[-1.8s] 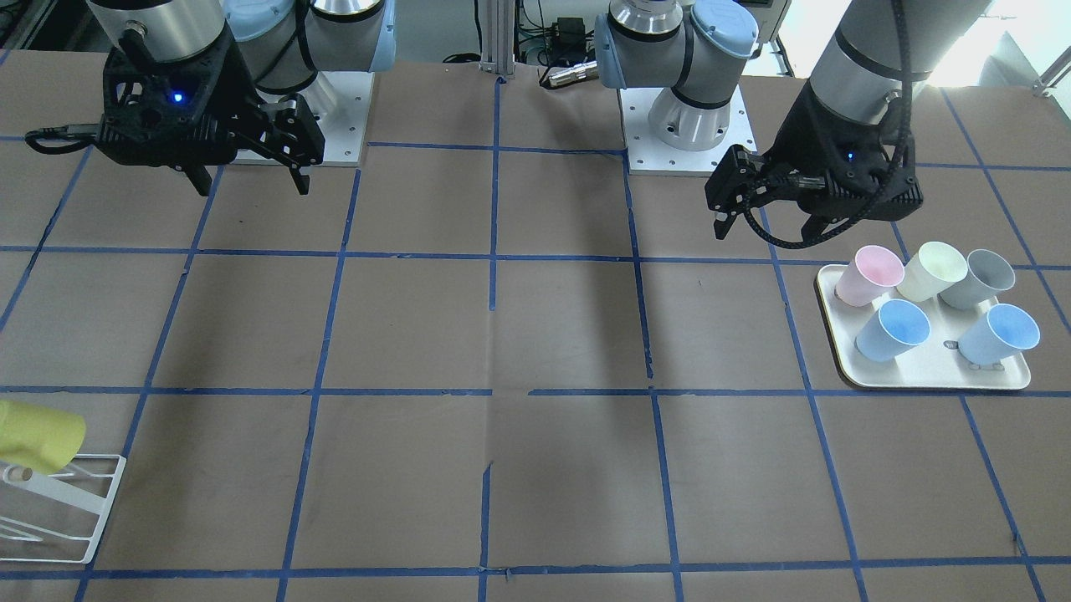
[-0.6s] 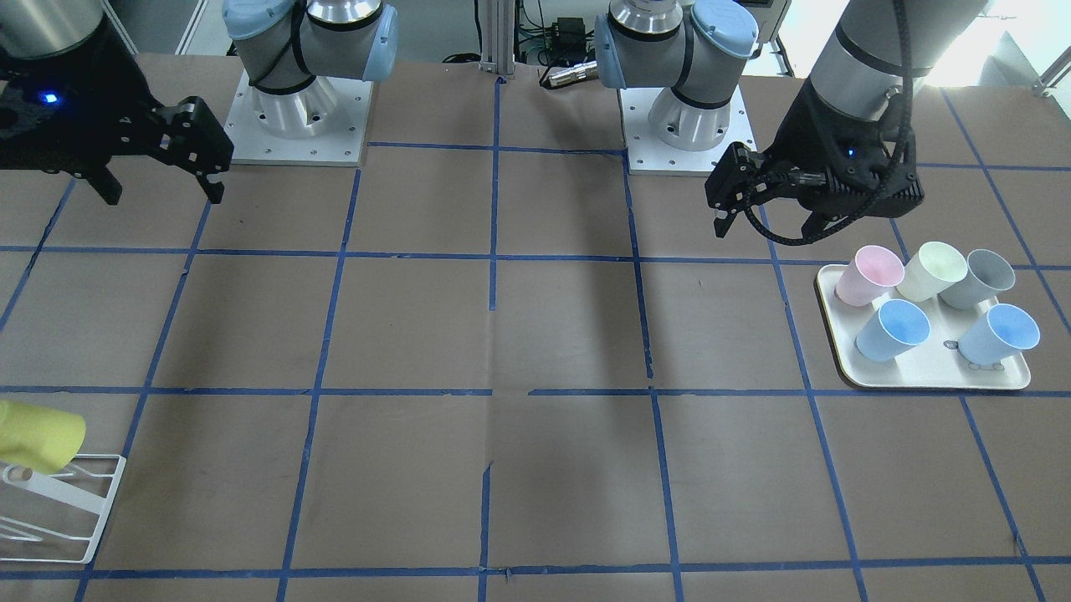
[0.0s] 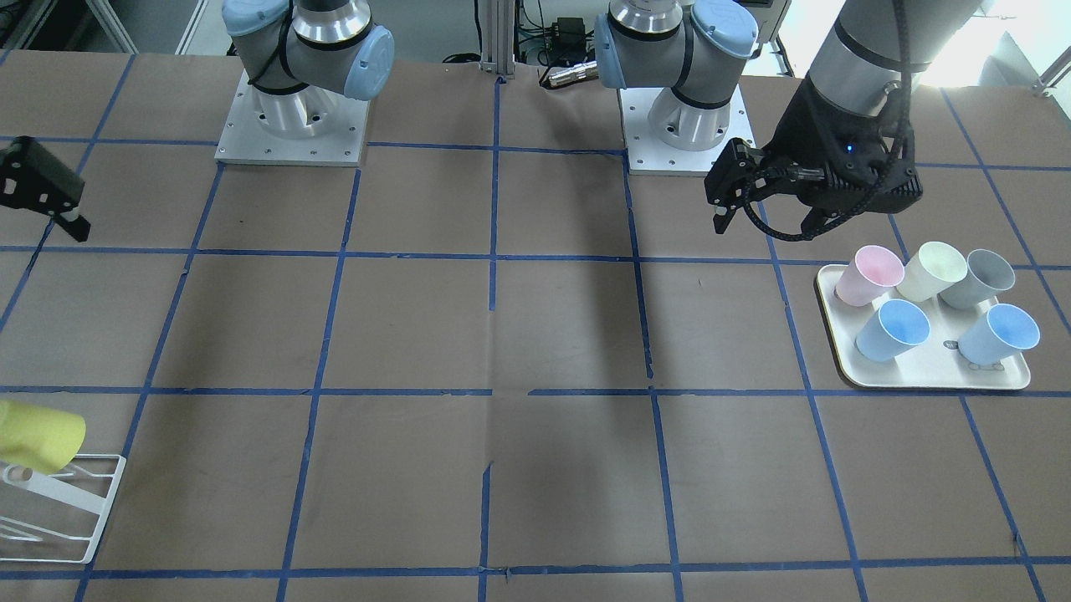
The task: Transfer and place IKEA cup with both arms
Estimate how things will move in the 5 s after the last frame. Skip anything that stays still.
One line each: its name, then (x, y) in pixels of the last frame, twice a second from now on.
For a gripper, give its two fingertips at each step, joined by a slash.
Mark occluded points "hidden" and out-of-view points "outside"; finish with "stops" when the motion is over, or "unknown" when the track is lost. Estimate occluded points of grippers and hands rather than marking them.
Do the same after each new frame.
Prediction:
yellow cup: (35, 435) (35, 435) (35, 435) (35, 435) (35, 435) (35, 435) (35, 435) (38, 435) (38, 428) (26, 396) (14, 365)
robot's right gripper: (86, 233)/outside (17, 289)/outside (16, 320)/outside (23, 356)/outside (32, 377)/outside (43, 385)/outside (48, 391)/outside (52, 396)/outside (47, 404)/(1, 448) (30, 401)/outside outside

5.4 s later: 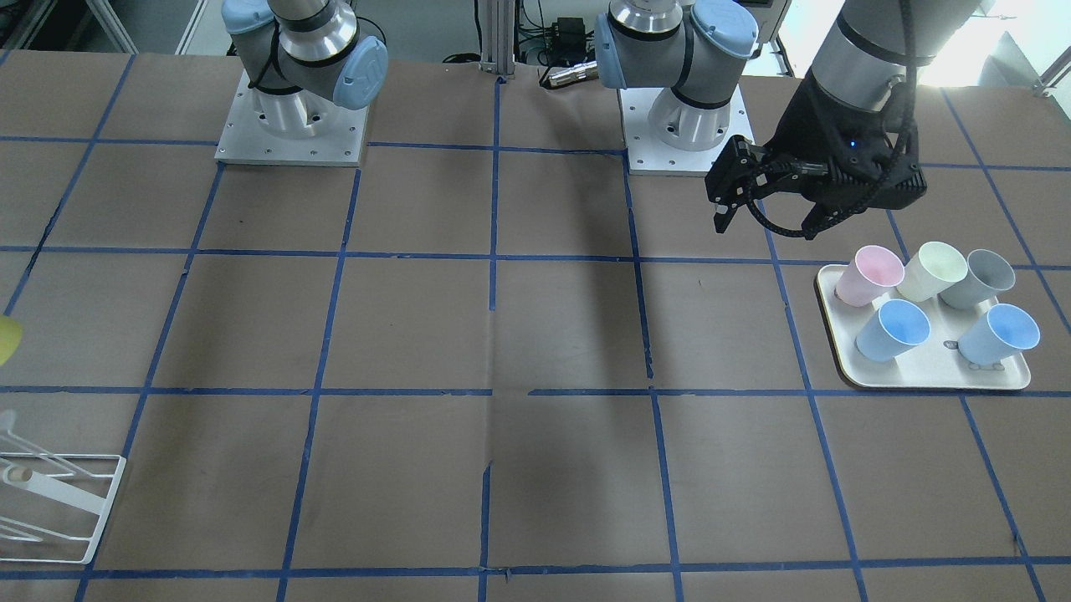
yellow cup: (3, 338) (88, 297) (173, 257) (258, 216) (359, 160) (416, 127) (435, 114) (453, 102) stops
robot's left gripper: (800, 234)/(721, 228) (788, 233)/(711, 222) (788, 225)/(724, 201) (732, 213)/(699, 171) (641, 186)/(638, 115) (589, 205)/(587, 133) (543, 190)/(538, 112) (513, 176)/(510, 102) (494, 163)/(497, 89) (477, 159)/(478, 89) (466, 150)/(467, 102)
robot's right gripper: outside (22, 264)/outside (139, 221)/(102, 277) (249, 172)/(228, 238) (354, 118)/(340, 191) (410, 70)/(400, 144) (430, 59)/(422, 133) stops

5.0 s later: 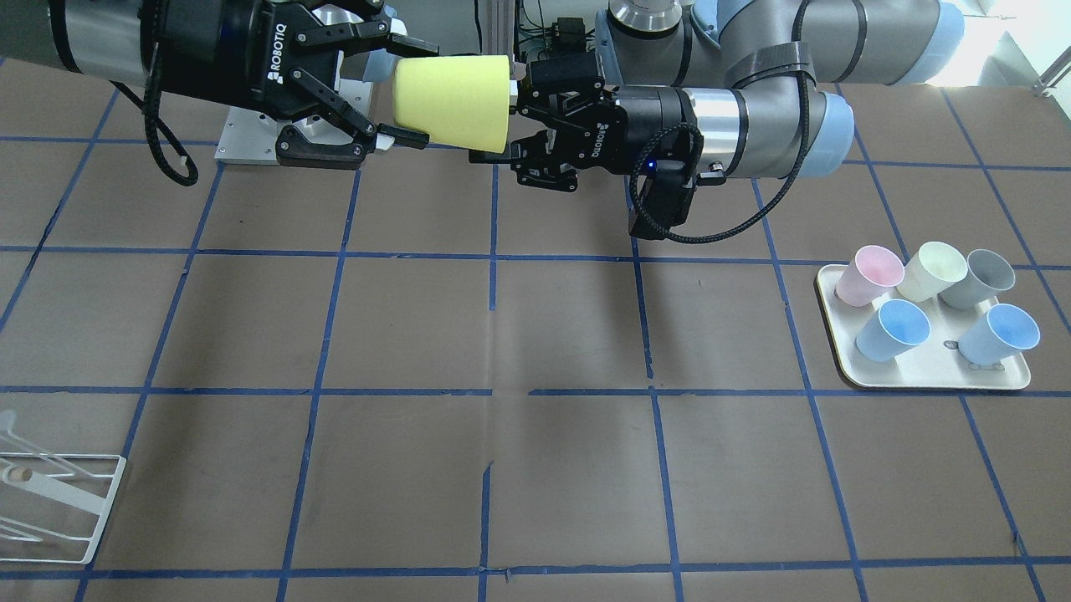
yellow cup: (453, 102) (453, 102) (454, 98) (455, 94) (459, 100) (500, 132) (622, 194) (745, 256) (862, 283) (977, 300) (980, 315)
robot's left gripper: (466, 150)/(467, 103) (466, 149)/(468, 100) (462, 140)/(463, 113) (461, 129)/(461, 127) (463, 126)/(462, 124) (518, 185)/(518, 183) (667, 264)/(665, 263) (838, 277)/(836, 276) (988, 273)/(985, 272) (1026, 304)/(1024, 304) (1007, 329)/(1005, 328)
robot's right gripper: (432, 55)/(424, 130) (432, 55)/(424, 131) (432, 54)/(424, 130) (428, 42)/(416, 140) (425, 34)/(412, 143) (424, 37)/(410, 145) (401, 76)/(383, 170) (357, 98)/(326, 176) (317, 114)/(265, 175) (259, 146)/(177, 178) (231, 179)/(141, 184)

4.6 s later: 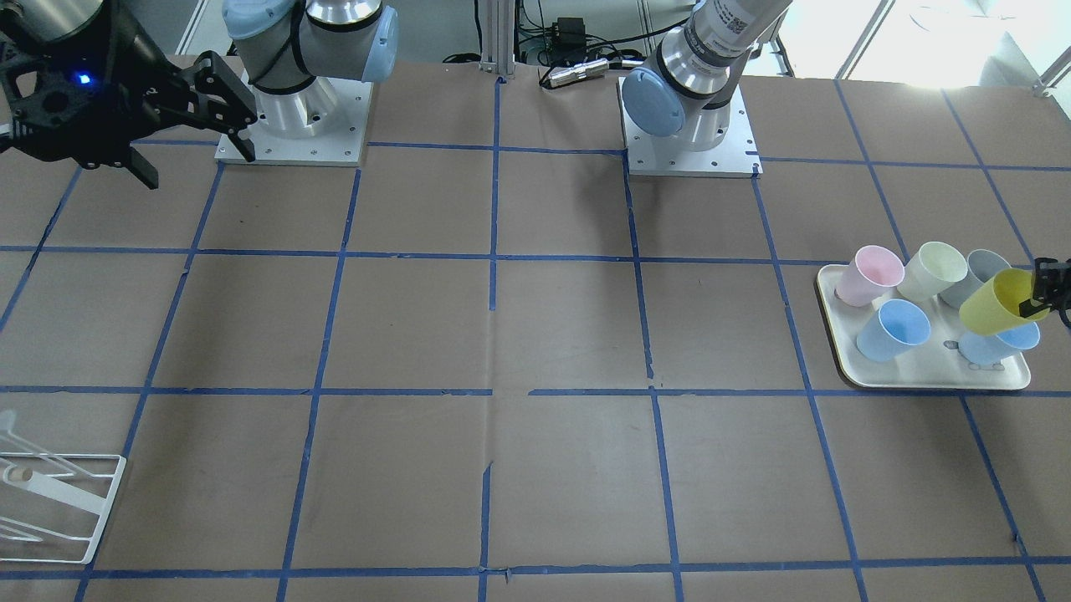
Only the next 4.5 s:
yellow cup: (997, 303) (976, 318) (965, 321) (960, 322) (952, 324) (944, 326) stops
robot's left gripper: (1025, 310)/(1023, 310) (1002, 330)/(1001, 329) (984, 332)/(982, 331) (978, 334)/(976, 333) (967, 337)/(965, 336) (1003, 343)/(964, 325) (1035, 338)/(985, 316) (1018, 335)/(957, 313) (888, 297)/(811, 284) (770, 222)/(691, 218)
robot's right gripper: (248, 154)/(162, 179) (238, 182)/(150, 185) (286, 186)/(202, 189) (281, 193)/(194, 196) (265, 212)/(174, 213) stops

